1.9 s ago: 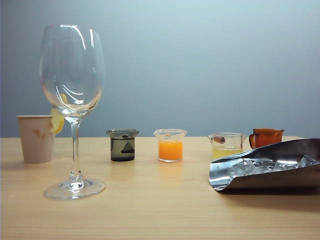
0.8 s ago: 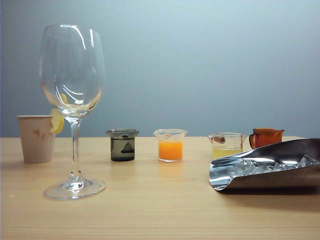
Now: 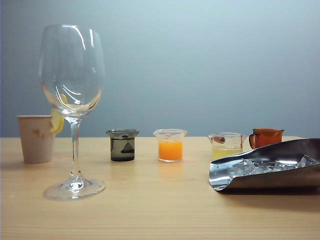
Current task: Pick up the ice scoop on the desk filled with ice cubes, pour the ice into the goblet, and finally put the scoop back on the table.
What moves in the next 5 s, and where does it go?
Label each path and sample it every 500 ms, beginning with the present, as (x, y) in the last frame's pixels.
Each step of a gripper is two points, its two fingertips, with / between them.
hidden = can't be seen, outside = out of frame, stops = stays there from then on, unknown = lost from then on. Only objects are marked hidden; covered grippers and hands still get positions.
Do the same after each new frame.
metal ice scoop: (273, 166) (273, 166) (273, 166) (273, 166) (274, 166) (275, 167) (270, 156) (256, 107) (240, 57) (185, 32) (139, 17)
robot's right gripper: outside outside outside outside outside outside outside outside (298, 58)/(301, 63) (239, 31)/(241, 35) (188, 28)/(189, 33)

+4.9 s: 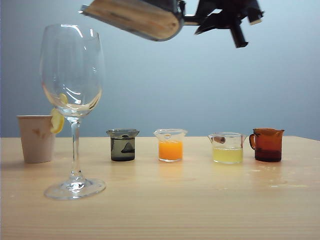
metal ice scoop: (140, 16) (137, 20) (133, 21) (130, 20) (128, 16) (128, 17) (131, 20) (133, 24) (132, 24) (135, 17) (164, 14)
clear ice cubes: hidden hidden hidden hidden hidden hidden (106, 23) (77, 50) (71, 72) (70, 84) (70, 84)
robot's right gripper: (191, 27)/(193, 31) (183, 29)/(185, 34) (182, 29)/(183, 33) (177, 27)/(179, 32) (175, 21)/(176, 26) (174, 16)/(176, 21) (170, 16)/(172, 21) (169, 12)/(171, 17) (169, 12)/(171, 17) (172, 10)/(174, 15) (201, 12)/(203, 17)

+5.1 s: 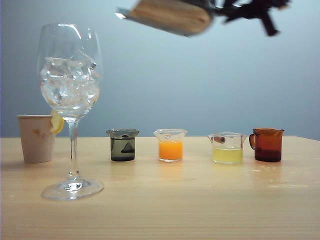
metal ice scoop: (171, 15) (257, 51) (301, 84) (310, 113) (312, 144) (313, 153) stops
robot's right gripper: (213, 16)/(215, 21) (302, 35)/(304, 41) outside outside outside outside outside outside outside outside outside

